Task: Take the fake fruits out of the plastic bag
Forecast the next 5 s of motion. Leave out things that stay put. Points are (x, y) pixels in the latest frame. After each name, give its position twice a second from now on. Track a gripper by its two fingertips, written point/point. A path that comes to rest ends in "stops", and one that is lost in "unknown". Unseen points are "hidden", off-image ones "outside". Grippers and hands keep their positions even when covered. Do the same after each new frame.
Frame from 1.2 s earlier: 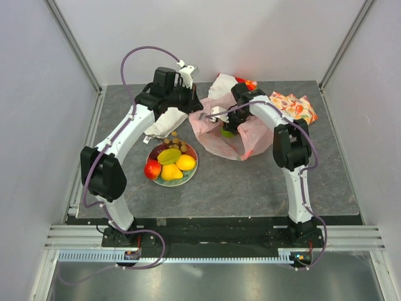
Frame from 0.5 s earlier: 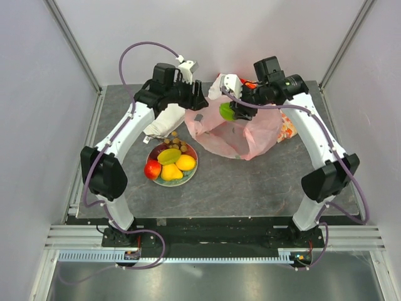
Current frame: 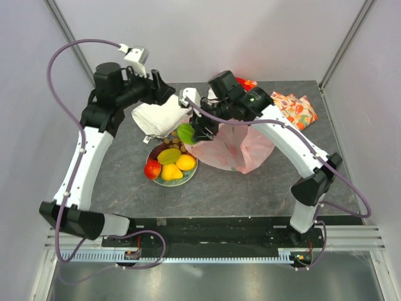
green starfruit: (187, 134) (179, 155) (186, 165) (190, 144) (191, 145) (192, 148) stops
pink plastic bag: (233, 142) (239, 140) (240, 136) (244, 133) (248, 136) (249, 136) (246, 136) stops
robot's left gripper: (162, 85)/(175, 89) (149, 99)/(163, 102) (149, 101)/(162, 103) (152, 103)/(165, 105) (154, 105)/(167, 107) (156, 104)/(168, 105) (156, 104)/(168, 105) (157, 104)/(169, 106) stops
robot's right gripper: (192, 140)/(193, 130) (184, 169)/(184, 160) (189, 166)/(190, 158) (187, 151)/(192, 145) (192, 147)/(197, 143) (191, 152)/(196, 149) (189, 154)/(200, 149) (190, 152)/(200, 148) (192, 153)/(197, 150) (192, 152)/(196, 149) (191, 156)/(199, 150)

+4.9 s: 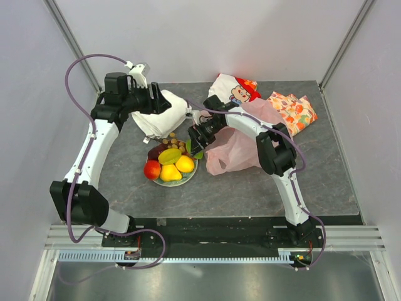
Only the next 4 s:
green starfruit: (194, 149) (193, 148) (193, 140) (188, 138) (187, 144) (188, 148) stops
robot's left gripper: (159, 104)/(171, 105) (159, 104)/(171, 105) (160, 100)/(172, 101) (161, 100)/(172, 101) (161, 100)/(172, 101) (161, 100)/(172, 101) (161, 100)/(172, 102) (161, 100)/(173, 101) (152, 94)/(169, 98)
robot's right gripper: (191, 156)/(199, 150) (194, 154)/(198, 151) (196, 144)/(200, 141) (189, 143)/(193, 140) (188, 149)/(193, 146) (188, 154)/(196, 149) (190, 153)/(199, 147) (203, 132)/(212, 125) (229, 90)/(247, 81)

